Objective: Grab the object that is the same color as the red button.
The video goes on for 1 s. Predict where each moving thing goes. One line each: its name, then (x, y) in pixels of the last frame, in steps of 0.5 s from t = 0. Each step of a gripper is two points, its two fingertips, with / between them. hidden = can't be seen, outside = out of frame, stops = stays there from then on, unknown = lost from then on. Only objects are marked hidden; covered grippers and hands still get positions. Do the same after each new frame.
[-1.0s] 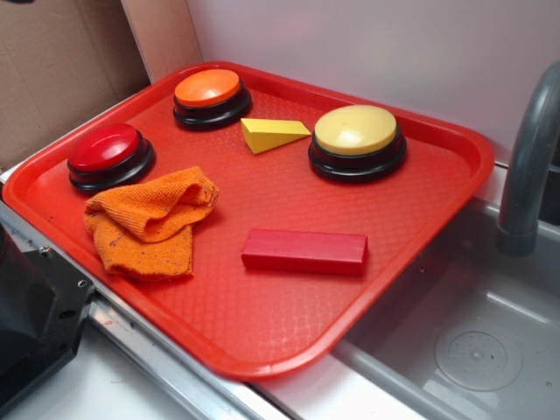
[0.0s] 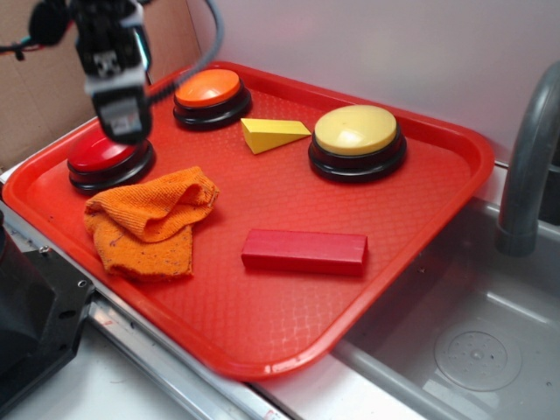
robot's right gripper: (139, 83)/(141, 129) (230, 181)/(223, 241) (266, 226)/(261, 283)

